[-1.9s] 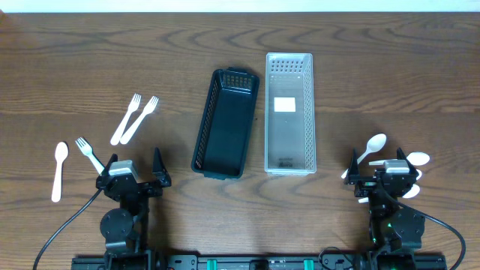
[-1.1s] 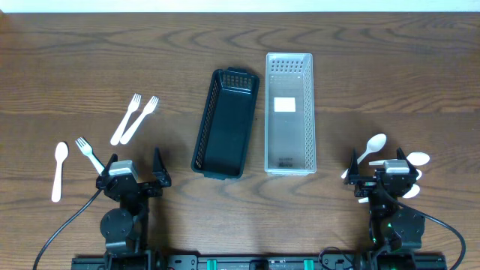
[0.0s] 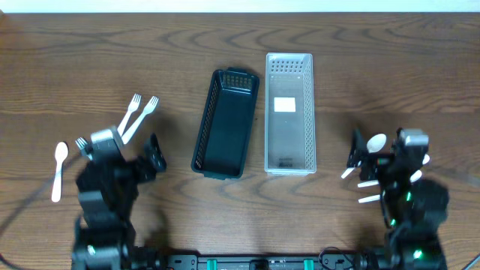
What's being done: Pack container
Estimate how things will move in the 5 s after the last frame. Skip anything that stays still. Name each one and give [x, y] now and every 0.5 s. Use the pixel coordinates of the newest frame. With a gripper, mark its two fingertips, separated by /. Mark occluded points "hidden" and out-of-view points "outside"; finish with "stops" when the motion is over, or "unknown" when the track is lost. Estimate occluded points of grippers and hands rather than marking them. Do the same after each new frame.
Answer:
robot's left gripper: [116, 146]/[154, 135] [136, 127]/[170, 113] [153, 138]/[180, 129] [158, 137]/[181, 132] [158, 142]/[180, 139] [171, 144]/[191, 143] [180, 145]/[201, 145] [183, 145]/[204, 146] [172, 143]/[206, 146] [145, 121]/[185, 125] [107, 102]/[145, 108]
robot's right gripper: [355, 130]/[397, 129] [349, 100]/[379, 100] [341, 118]/[341, 118] [325, 127]/[325, 127] [327, 128]/[327, 128] [318, 130]/[318, 130] [312, 131]/[312, 131] [311, 131]/[311, 131] [311, 130]/[313, 129] [319, 115]/[354, 116] [328, 93]/[365, 96]

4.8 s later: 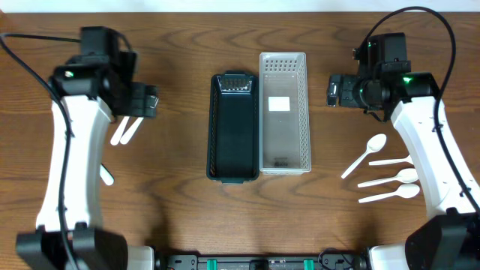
white plastic fork: [139, 120] [139, 120] [139, 120] [139, 120] [141, 120] [147, 123] [149, 124] [149, 124] [171, 119] [207, 110] [227, 116]
robot's left gripper: [107, 101]/[148, 105] [122, 105]/[156, 113] [133, 114]/[164, 122] [135, 115]/[165, 123] [138, 119]/[167, 128] [146, 121]/[159, 125] [151, 119]/[156, 120] [152, 119]/[154, 120] [153, 114]/[155, 115] [213, 97]/[215, 98] [229, 107]/[231, 107]

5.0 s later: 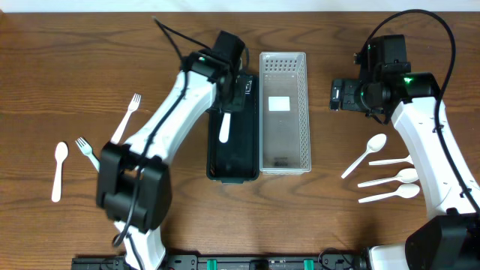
white plastic fork: [227, 116] [231, 124] [233, 129] stops
robot's left gripper: [229, 107]/[231, 107] [227, 114]/[238, 116] [204, 88]/[232, 98] [87, 83]/[124, 90] [103, 105]/[132, 112] [110, 112]/[137, 118] [111, 113]/[138, 120] [120, 115]/[135, 118] [128, 115]/[135, 117] [130, 115]/[133, 116] [133, 112]/[136, 113]

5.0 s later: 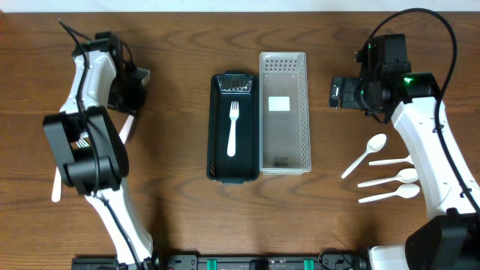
white plastic fork: [131, 118] [195, 104] [222, 119] [229, 126] [223, 129] stops
robot's left gripper: [133, 112]/[136, 113] [200, 93]/[202, 93] [234, 111]/[236, 111] [227, 117]/[243, 119] [146, 87]/[184, 86] [47, 138]/[80, 115] [76, 168]/[106, 146] [84, 168]/[112, 148] [87, 160]/[114, 141] [88, 163]/[114, 143] [87, 169]/[110, 148]

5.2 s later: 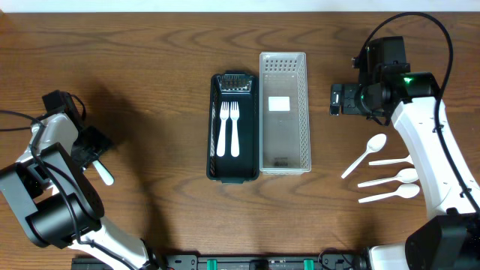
pale mint plastic fork: [95, 160] [95, 160] [96, 159] [110, 146] [155, 123] [212, 115] [227, 129] [231, 135] stops
robot's left gripper: [87, 167]/[105, 151] [90, 161]/[100, 153] [93, 158]/[97, 154] [98, 158]/[100, 156] [154, 93]/[157, 92] [221, 105]/[224, 105] [219, 117]/[233, 119] [127, 83]/[159, 81] [25, 132]/[61, 120] [38, 163]/[72, 155] [50, 166]/[81, 163]

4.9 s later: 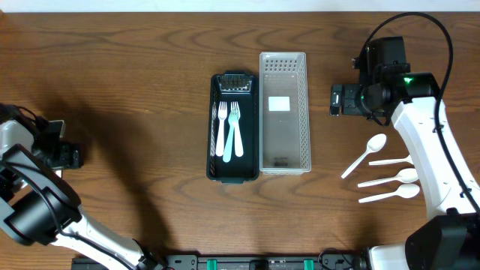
white plastic spoon: [59, 171] [60, 171] [65, 170] [90, 138] [122, 113] [177, 113] [224, 116] [239, 128] [248, 135] stops
robot's left gripper: [49, 167]/[81, 163] [57, 166]/[76, 164] [64, 165]/[69, 165] [69, 163]/[72, 163] [140, 95]/[142, 95] [213, 99]/[215, 100] [225, 111]/[227, 111] [226, 121]/[242, 124] [201, 100]/[233, 109] [71, 92]/[117, 81] [61, 99]/[105, 85]
robot's right gripper: [332, 102]/[371, 104] [333, 104]/[370, 107] [333, 104]/[370, 107] [333, 104]/[370, 107] [341, 100]/[377, 105] [388, 105]/[423, 119] [387, 107]/[423, 121] [386, 109]/[423, 123] [385, 108]/[423, 121] [343, 115]/[379, 133] [358, 125]/[381, 153]

